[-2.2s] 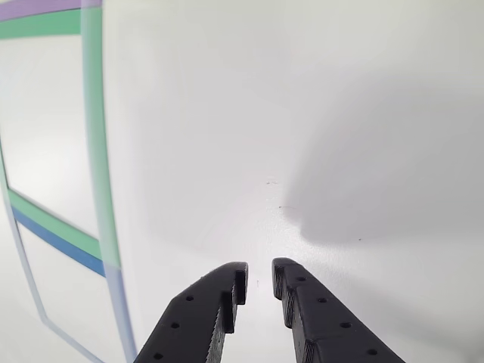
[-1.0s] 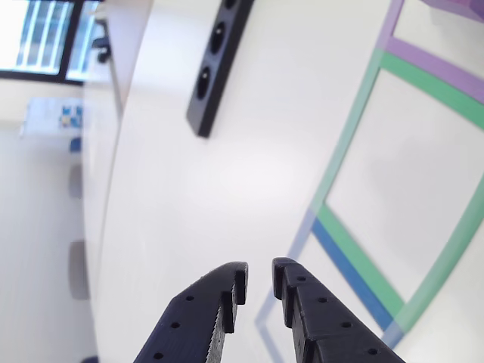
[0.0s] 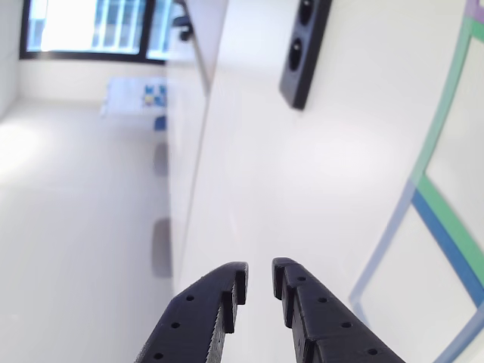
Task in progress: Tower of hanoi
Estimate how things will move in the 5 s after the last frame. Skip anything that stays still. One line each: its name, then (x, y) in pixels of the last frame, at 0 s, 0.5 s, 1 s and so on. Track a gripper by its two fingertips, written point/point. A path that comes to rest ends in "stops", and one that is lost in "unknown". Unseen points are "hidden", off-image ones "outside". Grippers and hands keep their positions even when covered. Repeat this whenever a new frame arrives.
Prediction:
small blue cube: hidden hidden (427, 39) (386, 60) (386, 135) (405, 185) (418, 230) (377, 272) (277, 243) (201, 238) (181, 223)
green block: hidden hidden (456, 62) (416, 83) (405, 161) (413, 212) (419, 254) (376, 291) (278, 262) (204, 263) (186, 258)
black robot gripper: (241, 264)/(279, 260) (241, 264)/(279, 260) (241, 264)/(279, 260) (241, 264)/(279, 260) (241, 264)/(279, 260) (241, 264)/(279, 260) (241, 264)/(279, 260) (239, 264)/(279, 260) (238, 264)/(279, 260) (231, 263)/(279, 260) (161, 263)/(279, 260)

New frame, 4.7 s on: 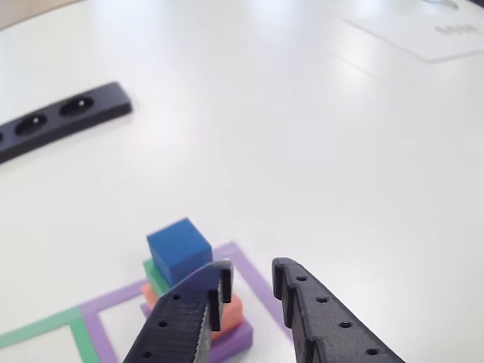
small blue cube: (180, 252) (182, 204) (181, 205) (179, 240) (177, 274) (190, 295) (203, 282) (230, 284) (237, 285) stops
green block: (184, 280) (187, 243) (187, 247) (186, 281) (184, 315) (196, 335) (210, 325) (226, 328) (229, 330) (235, 281) (273, 139)
black robot gripper: (225, 262)/(279, 260) (119, 263)/(279, 260) (90, 266)/(279, 260) (93, 266)/(279, 260) (97, 265)/(279, 260) (119, 263)/(279, 260) (146, 261)/(279, 260) (182, 260)/(279, 260) (191, 260)/(279, 260) stops

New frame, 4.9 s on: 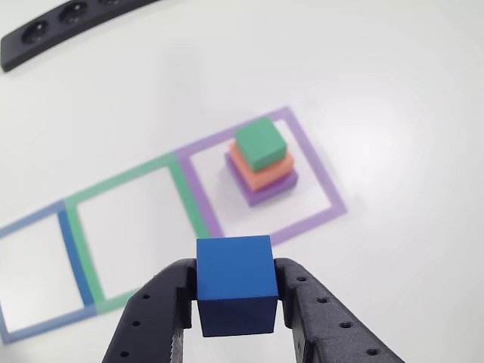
small blue cube: (237, 285) (237, 285) (237, 285) (237, 285) (237, 285) (237, 285) (237, 285) (234, 281) (195, 274) (155, 268) (83, 240)
green block: (260, 143) (322, 122) (390, 135) (453, 149) (478, 156) hidden hidden hidden hidden (290, 160) (193, 120)
black robot gripper: (191, 260)/(279, 260) (191, 260)/(279, 260) (191, 260)/(279, 260) (191, 260)/(279, 260) (191, 260)/(279, 260) (191, 260)/(279, 260) (191, 260)/(279, 260) (145, 260)/(279, 260) (185, 262)/(279, 260) (226, 263)/(279, 260) (171, 261)/(279, 260)

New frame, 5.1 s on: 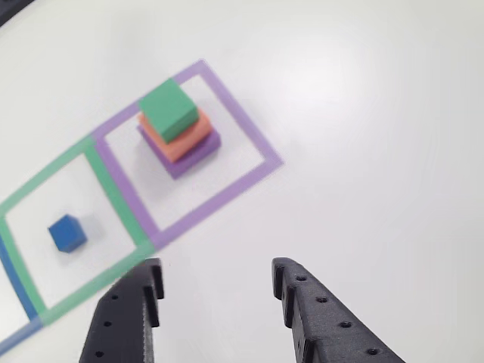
small blue cube: (67, 234) (14, 355) hidden hidden hidden hidden hidden hidden hidden hidden (219, 226)
green block: (169, 110) (134, 214) (137, 243) (140, 273) (183, 313) (187, 301) (200, 296) (216, 294) (225, 292) stops
black robot gripper: (155, 260)/(279, 260) (44, 275)/(279, 260) (29, 279)/(279, 260) (14, 282)/(279, 259) (13, 282)/(279, 259) (57, 271)/(279, 259) (97, 265)/(280, 259) (135, 262)/(281, 259) (158, 260)/(282, 259) stops

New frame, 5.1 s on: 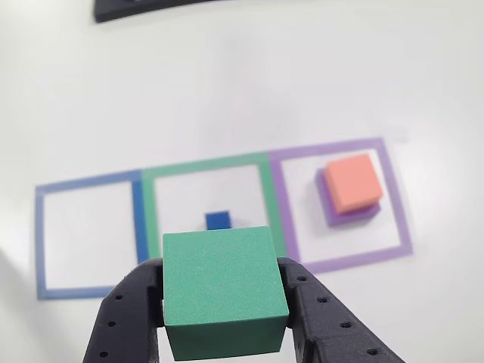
small blue cube: (219, 226) (288, 225) (353, 269) (437, 323) hidden hidden hidden hidden hidden hidden (185, 210)
green block: (225, 293) (225, 293) (225, 293) (225, 293) (225, 293) (224, 292) (222, 291) hidden hidden hidden (5, 236)
black robot gripper: (158, 260)/(282, 260) (158, 260)/(282, 260) (158, 260)/(282, 260) (158, 260)/(282, 260) (158, 260)/(282, 260) (148, 260)/(281, 260) (122, 262)/(280, 260) (111, 263)/(279, 260) (127, 262)/(279, 260) (142, 261)/(279, 260) (136, 261)/(279, 260)

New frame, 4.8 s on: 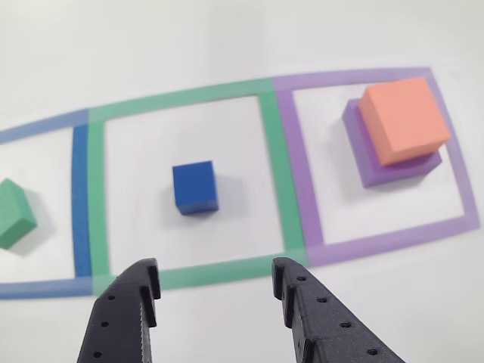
small blue cube: (196, 188) (169, 244) (183, 246) (174, 280) (213, 283) (237, 285) stops
green block: (8, 214) (0, 268) hidden hidden hidden hidden hidden (67, 243) (165, 141) (219, 144) (219, 230)
black robot gripper: (151, 260)/(279, 260) (113, 263)/(279, 260) (110, 263)/(279, 260) (110, 263)/(279, 260) (160, 261)/(279, 260) (191, 260)/(279, 260) stops

